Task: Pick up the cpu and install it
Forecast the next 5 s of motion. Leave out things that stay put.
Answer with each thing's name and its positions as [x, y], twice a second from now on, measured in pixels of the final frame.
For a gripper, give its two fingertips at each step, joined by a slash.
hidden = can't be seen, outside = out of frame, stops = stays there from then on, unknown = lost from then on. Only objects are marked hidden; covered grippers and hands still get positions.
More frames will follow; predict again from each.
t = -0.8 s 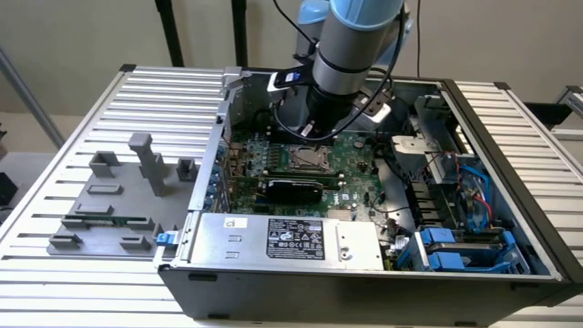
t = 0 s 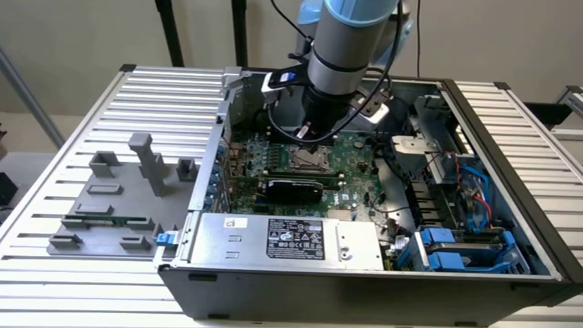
gripper: [309, 153]/[310, 153] [305, 156]/[305, 156] [298, 160]/[298, 160] [293, 160]/[293, 160] [293, 159]/[293, 159] [292, 162]/[292, 162] [290, 164]/[290, 164] [289, 166]/[289, 166] [287, 168]/[287, 168] stops

